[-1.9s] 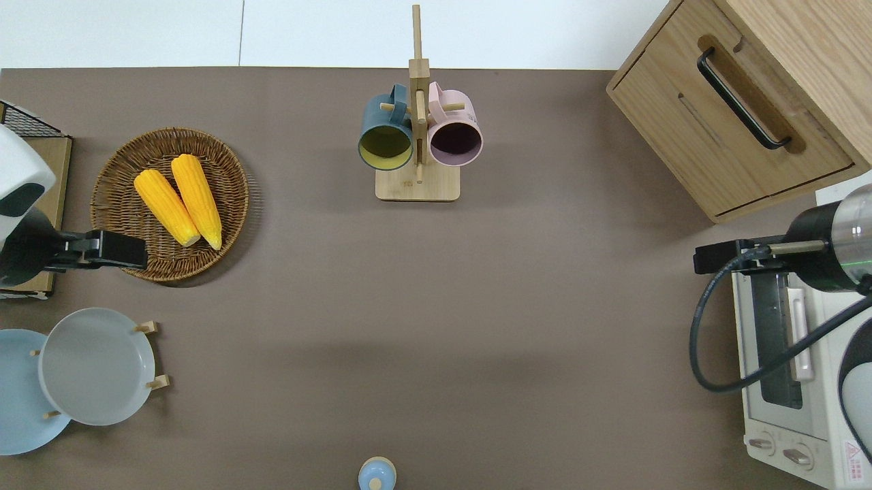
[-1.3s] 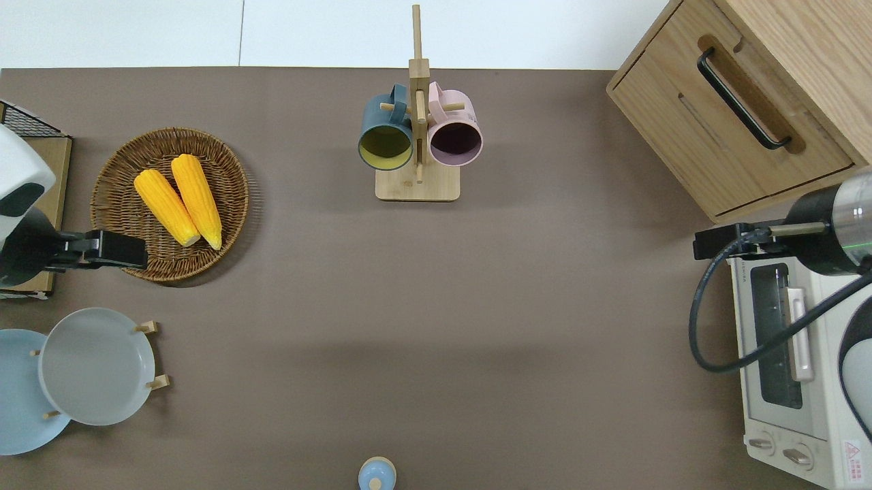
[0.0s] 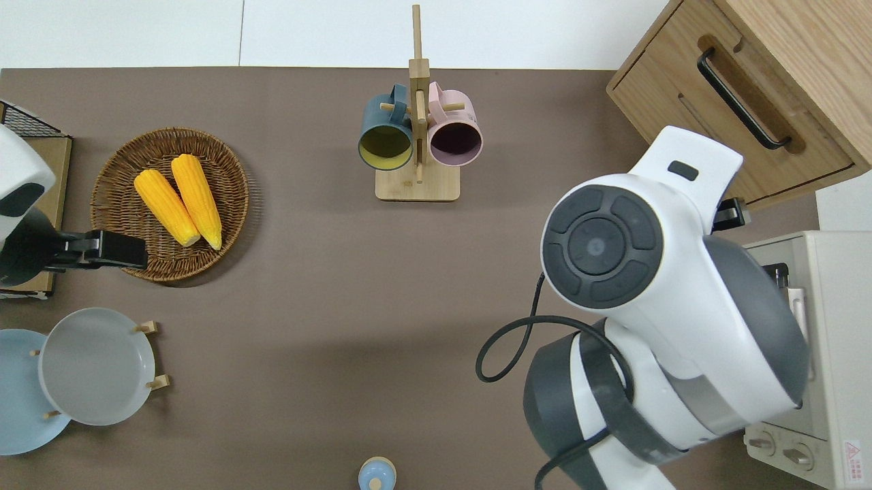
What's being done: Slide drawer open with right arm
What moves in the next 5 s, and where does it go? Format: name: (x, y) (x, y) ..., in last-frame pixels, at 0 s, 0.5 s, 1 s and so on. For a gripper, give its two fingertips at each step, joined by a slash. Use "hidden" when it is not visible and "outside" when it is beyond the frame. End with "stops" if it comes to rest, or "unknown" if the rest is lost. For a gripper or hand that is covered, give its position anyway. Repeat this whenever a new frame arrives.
robot's right gripper: (717, 216)/(639, 236) (709, 190)/(644, 220) (692, 154)/(646, 189) (691, 137)/(652, 173) (707, 123)/(669, 157) (726, 106)/(687, 138) (748, 89)/(708, 123) (756, 80)/(718, 113) (764, 77)/(730, 106) (758, 83)/(740, 97) (748, 90)/(740, 95)

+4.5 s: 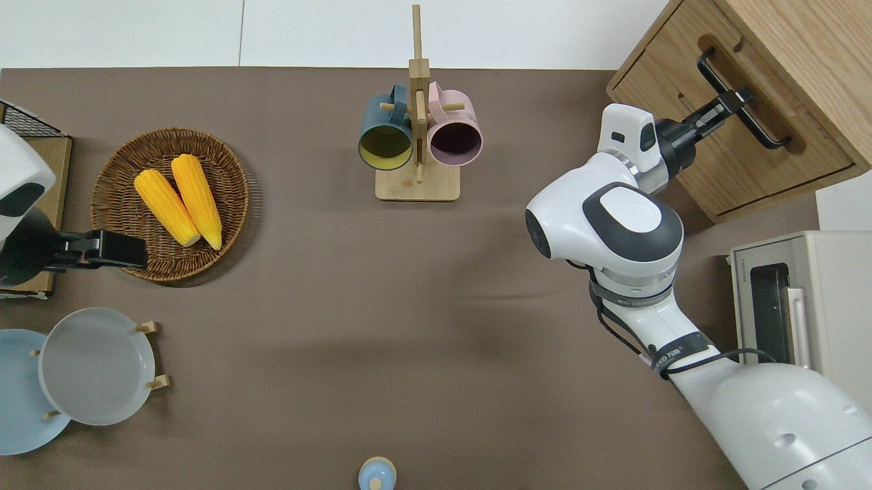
wooden drawer with black handle: (826, 44) (826, 44) (819, 48) (791, 67) (747, 100) (721, 120) (711, 128) (702, 136) (691, 145) (685, 150) (685, 149)
small green carton: hidden hidden hidden (763, 112) (721, 143) (696, 162) (685, 171) (676, 179) (666, 187) (659, 192) (659, 192)
robot's right gripper: (759, 83)/(740, 97) (748, 90)/(740, 95) (742, 94)/(734, 100) (710, 118)/(702, 123) (676, 145)/(668, 150) (644, 172)/(636, 176) (624, 188)/(617, 193) (619, 193)/(611, 198) (602, 208)/(594, 212) (599, 210)/(592, 215) (601, 215)/(579, 226)

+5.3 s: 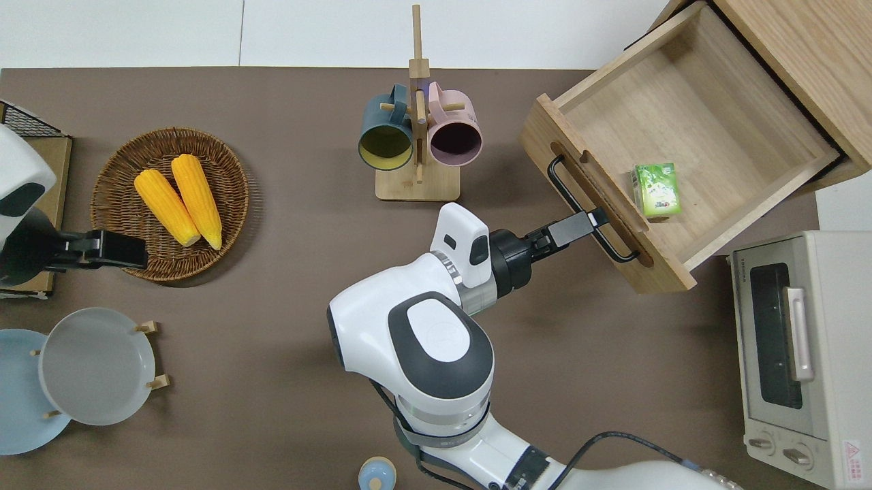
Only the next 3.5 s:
robot's right gripper: (605, 214)/(568, 232) (601, 215)/(562, 234) (584, 228)/(547, 246) (584, 240)/(533, 258) (628, 229)/(554, 248) (739, 248)/(648, 258) (796, 257)/(715, 256) (829, 264)/(754, 257)

